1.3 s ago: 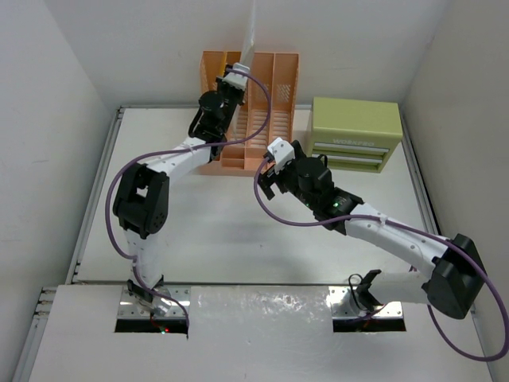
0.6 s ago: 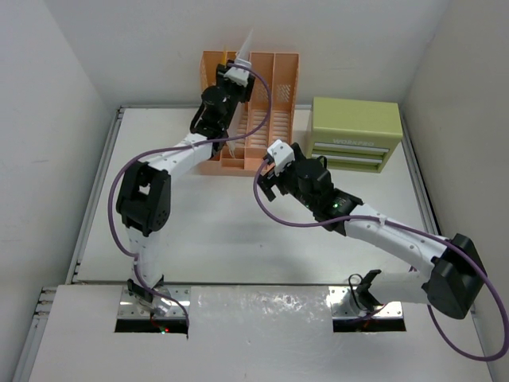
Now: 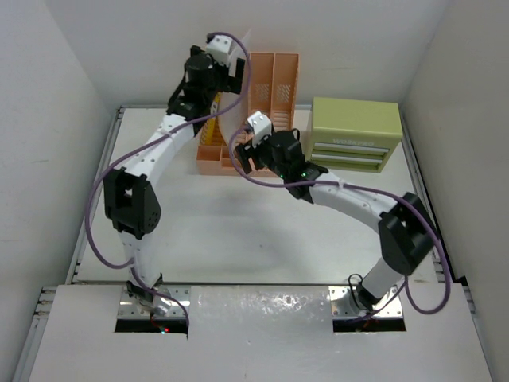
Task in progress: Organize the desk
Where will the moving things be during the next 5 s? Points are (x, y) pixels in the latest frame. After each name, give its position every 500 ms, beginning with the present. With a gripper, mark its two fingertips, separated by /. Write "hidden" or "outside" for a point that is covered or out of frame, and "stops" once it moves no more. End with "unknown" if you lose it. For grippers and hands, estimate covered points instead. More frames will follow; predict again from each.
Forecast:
translucent white document pouch: (234, 88) (230, 88) (228, 89) (224, 89) (224, 88) (224, 88) (224, 88) (224, 88) (225, 83) (225, 74) (226, 77)
yellow folder: (212, 99) (208, 98) (205, 96) (202, 95) (204, 95) stops
robot's left gripper: (210, 64)/(239, 72) (182, 56)/(213, 66) (180, 68)/(210, 78) (159, 71)/(188, 79) (170, 81)/(194, 89) stops
robot's right gripper: (237, 154)/(255, 140) (214, 128)/(232, 117) (212, 119)/(231, 110) (207, 127)/(228, 116) (200, 125)/(218, 114) (205, 140)/(224, 123) (208, 136)/(224, 117) (217, 136)/(227, 125) (236, 129)/(245, 125) (226, 105)/(243, 101) (222, 106)/(235, 102)

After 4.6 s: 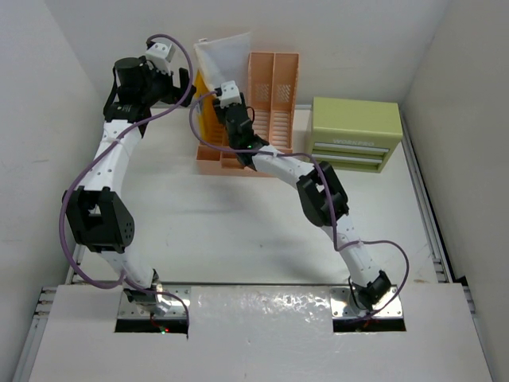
translucent white document pouch: (225, 73) (227, 76) (231, 70) (234, 67) (237, 49) (234, 48) (233, 70) (241, 81) (244, 89) (239, 93) (229, 95)
robot's left gripper: (171, 80)/(195, 89) (171, 80)/(196, 89) (172, 80)/(196, 89) (172, 80)/(196, 89) (173, 80)/(197, 89) (173, 80)/(197, 89) (173, 80)/(197, 89) (174, 81)/(199, 91) (173, 85)/(199, 95) (146, 86)/(176, 98) (120, 135)/(149, 136)
robot's right gripper: (225, 102)/(237, 99) (225, 104)/(236, 101) (228, 94)/(236, 92) (228, 87)/(228, 87) (229, 71)/(230, 71) (229, 70)/(230, 70) (235, 103)/(235, 103) (241, 109)/(247, 107) (247, 111)/(275, 106) (304, 133)/(333, 133) (351, 148)/(383, 156)

